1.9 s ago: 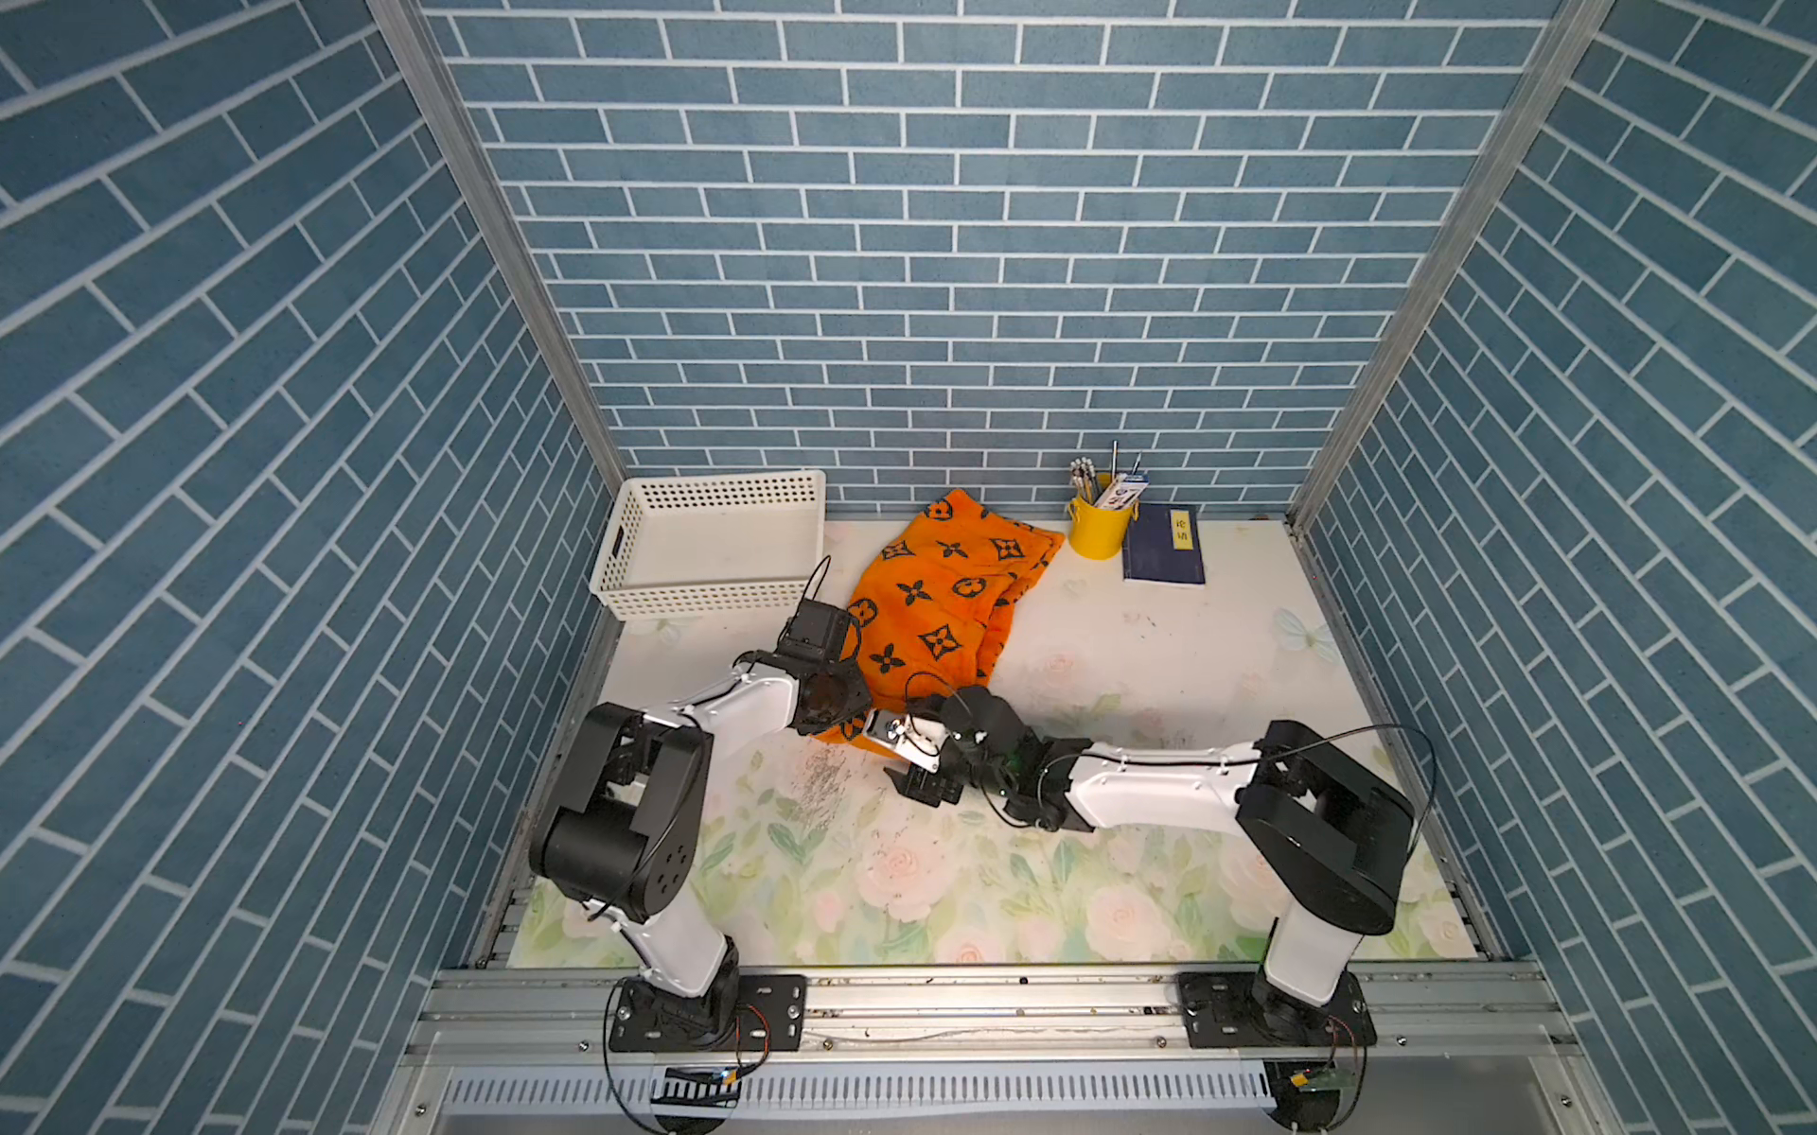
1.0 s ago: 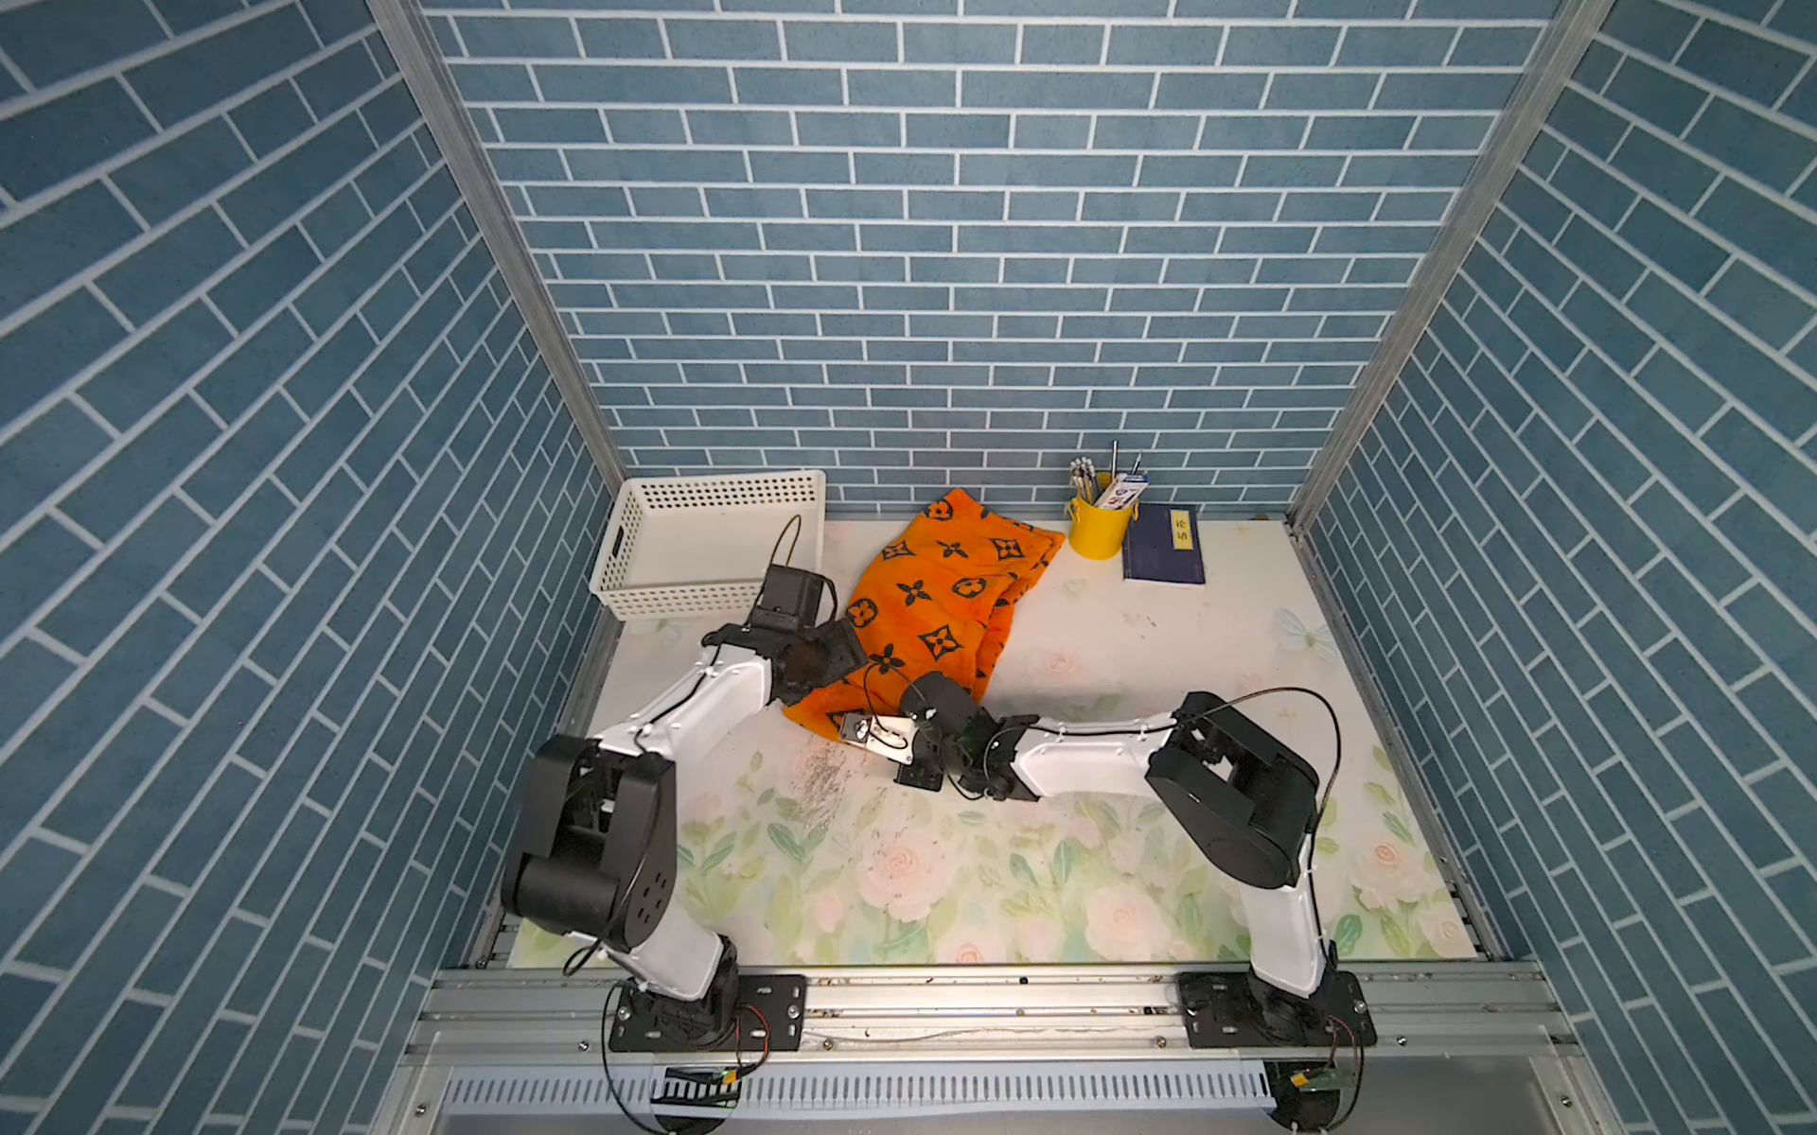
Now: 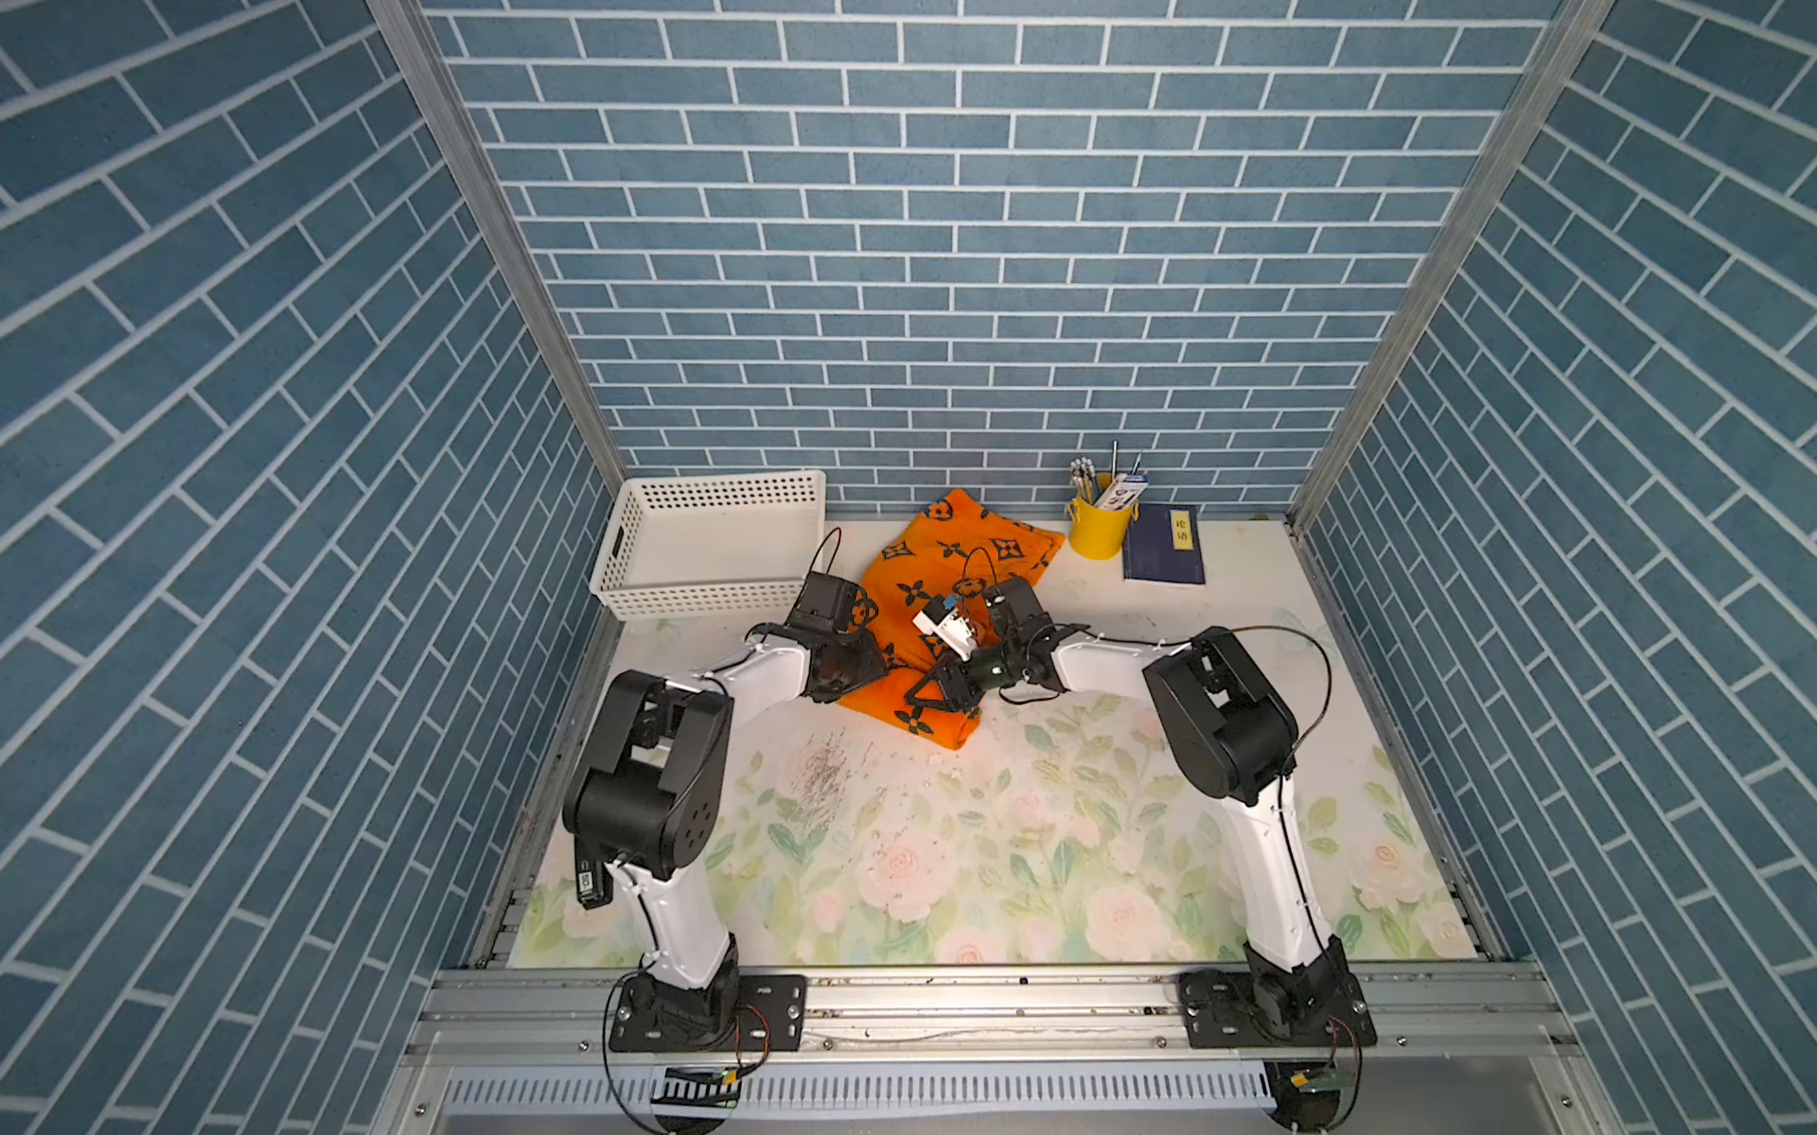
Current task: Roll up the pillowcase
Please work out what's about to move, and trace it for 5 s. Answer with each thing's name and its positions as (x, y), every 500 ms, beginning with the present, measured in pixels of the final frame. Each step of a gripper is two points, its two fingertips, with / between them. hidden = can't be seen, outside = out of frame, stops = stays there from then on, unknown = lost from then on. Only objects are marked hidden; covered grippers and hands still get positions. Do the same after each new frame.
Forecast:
robot's left gripper: (853, 678)/(883, 664) (856, 674)/(886, 660) (856, 674)/(886, 660) (804, 637)/(848, 613) (808, 686)/(847, 667) (836, 687)/(868, 672) (838, 685)/(870, 669) (838, 684)/(870, 668) (804, 644)/(850, 619) (795, 659)/(837, 636) (852, 666)/(885, 652)
robot's right gripper: (908, 698)/(920, 686) (897, 718)/(923, 666) (914, 711)/(919, 692) (890, 737)/(893, 730) (904, 721)/(907, 717) (908, 709)/(938, 685) (892, 731)/(920, 664) (885, 719)/(890, 688) (882, 725)/(884, 717) (892, 700)/(895, 696) (905, 688)/(919, 678)

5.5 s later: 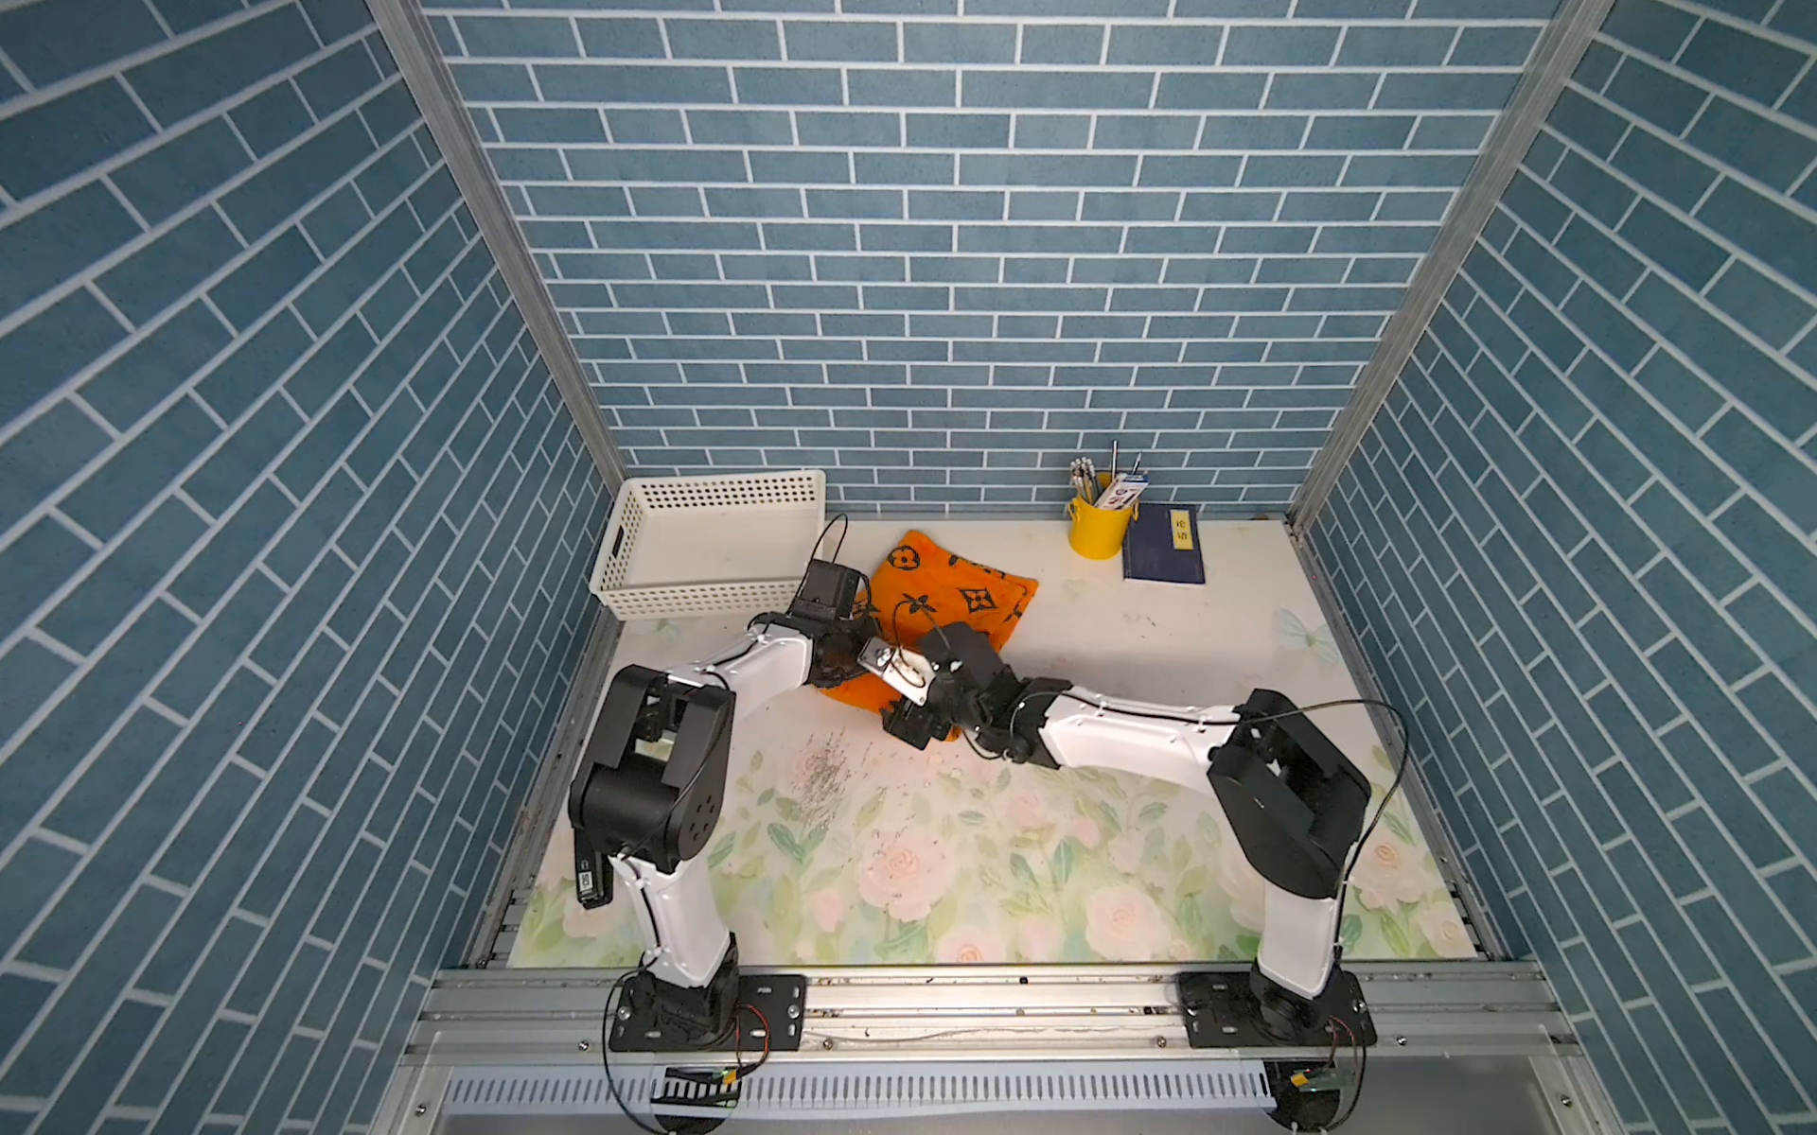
robot's left gripper: (857, 663)/(889, 650) (855, 662)/(887, 649) (797, 609)/(835, 590) (840, 639)/(875, 624) (873, 623)/(904, 610) (875, 620)/(905, 607) (874, 620)/(905, 607) (843, 592)/(879, 575) (818, 631)/(855, 614) (846, 654)/(878, 639) (847, 650)/(879, 635)
robot's right gripper: (886, 706)/(920, 643) (903, 697)/(906, 686) (907, 686)/(911, 679) (927, 661)/(930, 659) (933, 652)/(963, 643) (923, 654)/(966, 601) (921, 675)/(935, 636) (918, 670)/(921, 664) (893, 701)/(896, 697) (908, 663)/(922, 653) (910, 672)/(948, 616)

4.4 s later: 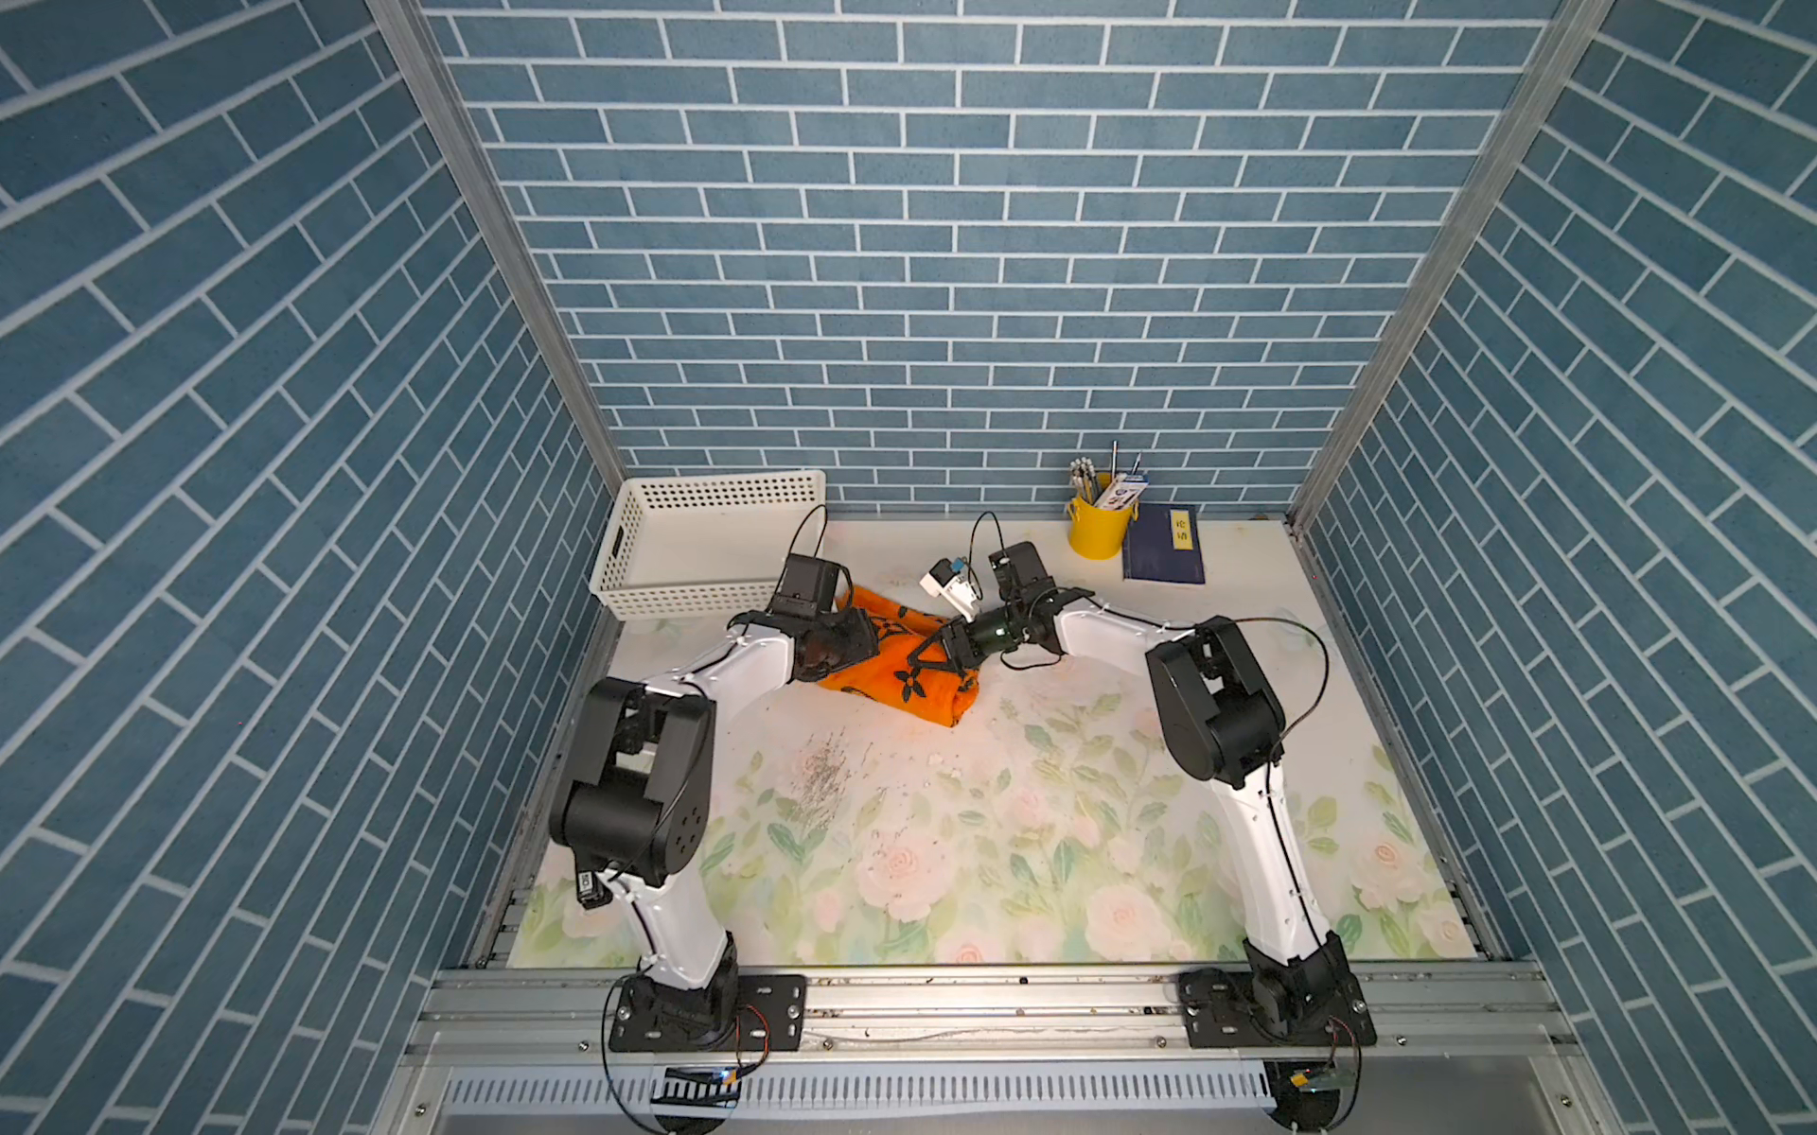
orange patterned pillowcase: (903, 655) (900, 653) (898, 650) (863, 676) (863, 683) (835, 670) (844, 671) (850, 665) (854, 658) (842, 629) (775, 519)
robot's left gripper: (844, 654)/(877, 640) (847, 650)/(879, 635) (847, 649)/(879, 634) (822, 623)/(867, 601) (805, 661)/(852, 633) (791, 757)/(839, 712) (823, 728)/(862, 688) (840, 713)/(871, 677) (859, 684)/(871, 660) (866, 666)/(871, 657) (797, 524)/(801, 515)
robot's right gripper: (908, 663)/(918, 655) (916, 661)/(956, 612) (915, 698)/(931, 647) (886, 680)/(889, 670) (901, 683)/(904, 677) (879, 676)/(883, 672) (889, 690)/(893, 690) (885, 685)/(890, 688) (887, 679)/(892, 684) (905, 663)/(939, 672) (965, 591)/(1013, 584)

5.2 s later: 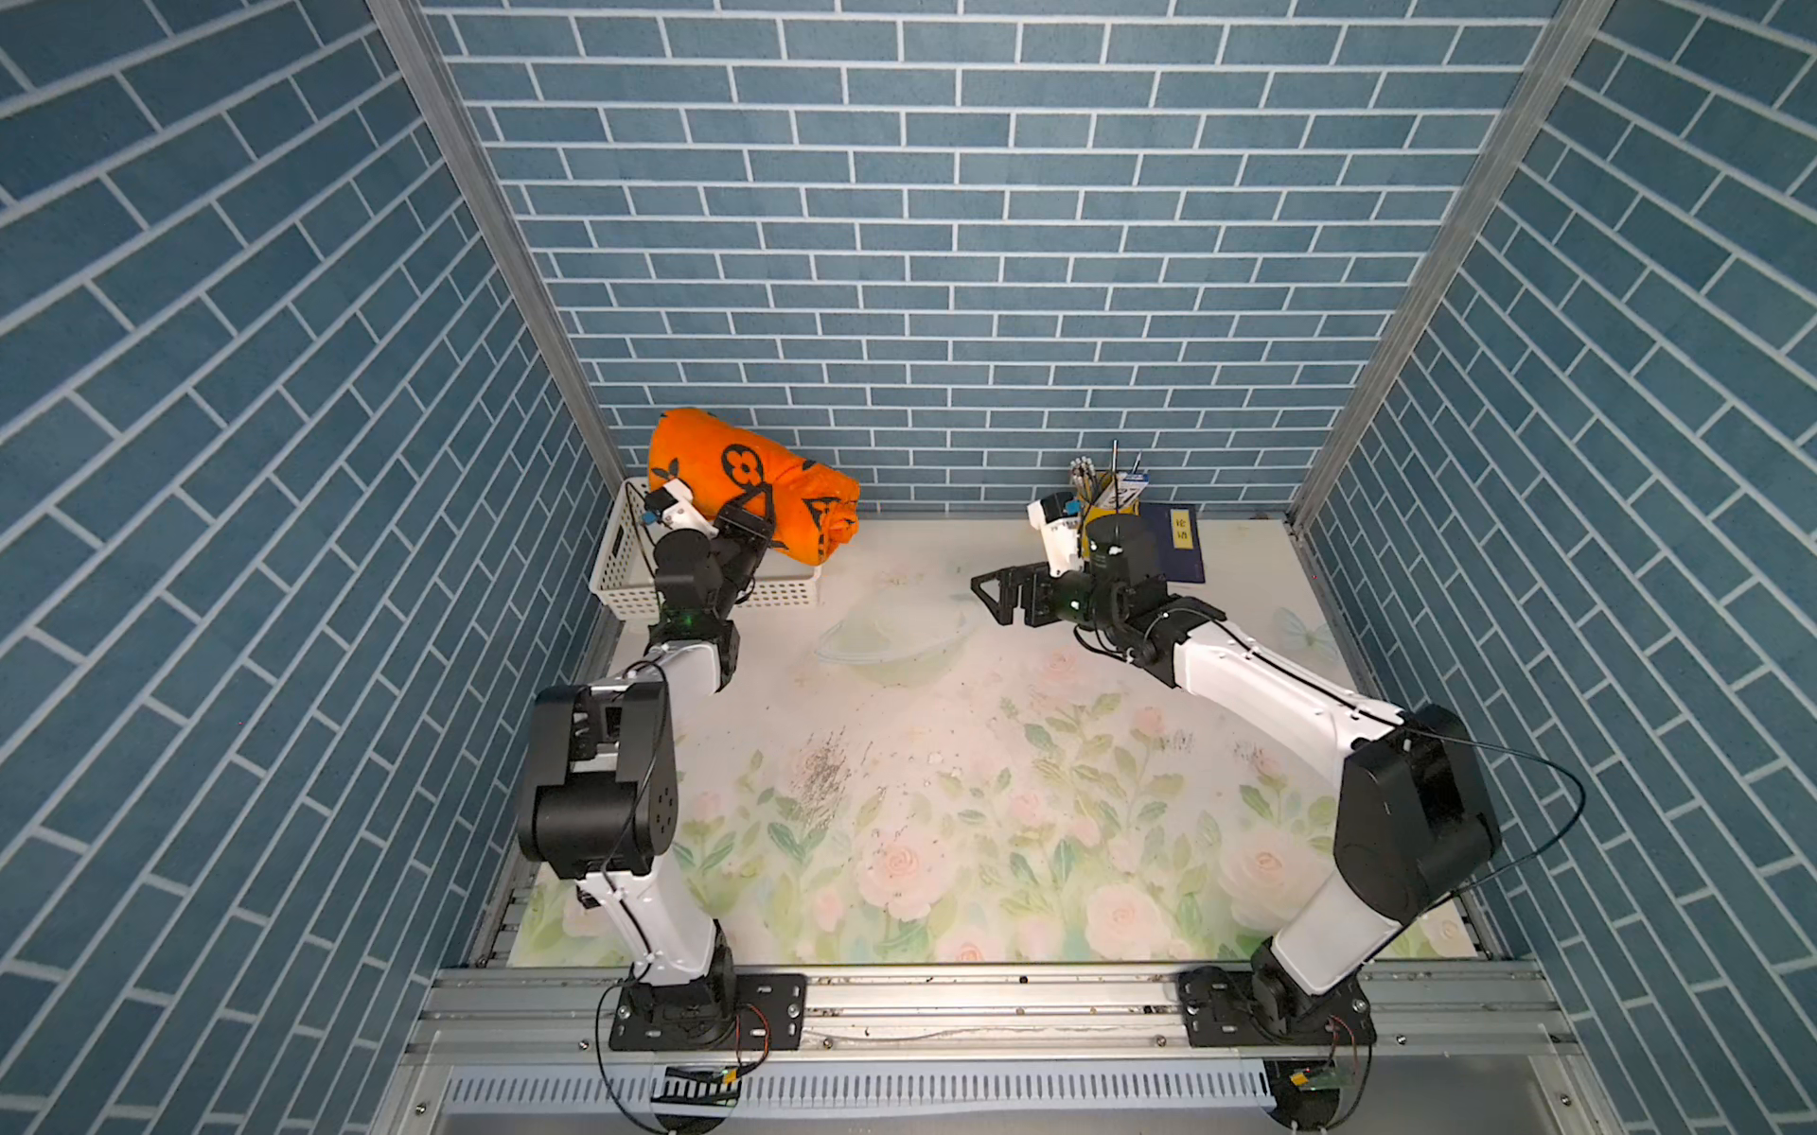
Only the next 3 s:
orange patterned pillowcase: (752, 482) (732, 505) (735, 525) stops
robot's left gripper: (764, 496)/(767, 486) (740, 512)/(741, 502) (734, 536)/(738, 492) (719, 516)/(720, 470) (679, 559)/(718, 511) (640, 696)/(704, 657) (686, 684)/(757, 668)
robot's right gripper: (975, 583)/(1027, 573) (997, 583)/(1055, 573) (1015, 580)/(1075, 571) (1048, 575)/(1114, 567) (1154, 651)/(1231, 650) (1211, 679)/(1288, 687) (1195, 664)/(1269, 664)

